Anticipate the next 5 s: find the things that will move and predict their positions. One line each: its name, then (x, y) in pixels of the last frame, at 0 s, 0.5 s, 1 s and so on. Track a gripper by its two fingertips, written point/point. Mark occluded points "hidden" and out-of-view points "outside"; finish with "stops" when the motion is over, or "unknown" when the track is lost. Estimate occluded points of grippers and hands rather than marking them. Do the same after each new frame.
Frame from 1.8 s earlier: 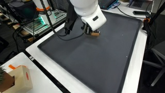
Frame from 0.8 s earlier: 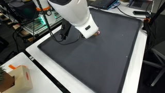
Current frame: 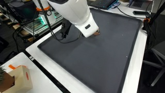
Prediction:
wooden hand roller: (92, 31) (94, 26) (95, 22) (96, 17) (96, 11) (96, 9) (95, 11) (92, 16) (91, 21) (91, 25) (95, 26)
gripper: (88, 32)/(90, 26) (91, 28)/(92, 21) (94, 20)/(95, 14) (97, 9)/(97, 5) outside outside (98, 0)/outside (96, 7)/(91, 5) (96, 13)/(91, 12) (95, 18)/(90, 16) (99, 18)/(94, 17)

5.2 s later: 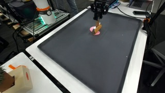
wooden hand roller: (97, 27) (93, 26) (94, 26) (96, 27) (98, 28) (99, 28) (97, 28) (96, 28) (96, 28) (95, 27) (94, 26)
gripper: (101, 19)/(96, 18) (97, 19)/(92, 17) (93, 20)/(89, 18) (98, 19)/(93, 17) (102, 20)/(97, 19) (103, 20)/(98, 19) (101, 21)/(96, 19) (101, 21)/(96, 19) (100, 22)/(95, 19) (100, 21)/(95, 19) (99, 19)/(94, 17)

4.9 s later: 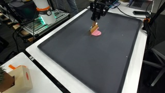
wooden hand roller: (94, 27) (96, 24) (96, 20) (93, 24) (90, 28) (90, 30) (90, 33) (91, 31) (93, 27) (96, 20) (96, 18)
gripper: (99, 20)/(94, 18) (100, 15)/(95, 14) (99, 12)/(95, 10) (93, 18)/(92, 14) (87, 24)/(88, 19) (86, 29)/(88, 23) (85, 31)/(87, 26) (85, 30)/(88, 24) (88, 26)/(90, 20) (94, 16)/(95, 11) (96, 10)/(97, 7)

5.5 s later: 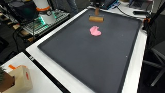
wooden hand roller: (96, 16) (96, 16) (97, 17) (97, 17) (98, 16) (99, 17) (100, 18) (100, 19) (101, 18) (102, 18) (103, 17)
gripper: (98, 8)/(99, 6) (97, 8)/(98, 6) (98, 8)/(99, 7) (99, 5)/(100, 6) (100, 6)/(101, 7) (102, 7)/(103, 9) (103, 8)/(104, 10) (103, 9)/(104, 11) (104, 9)/(105, 10) (105, 8)/(105, 10) (106, 8)/(106, 10)

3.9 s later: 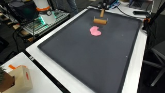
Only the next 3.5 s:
wooden hand roller: (101, 18) (102, 18) (103, 17) (103, 17) (105, 10) (107, 4) (104, 1) (103, 0)
gripper: (104, 9)/(104, 11) (105, 8)/(105, 10) (105, 8)/(106, 10) (106, 7)/(107, 9) (107, 2)/(109, 3) outside outside outside

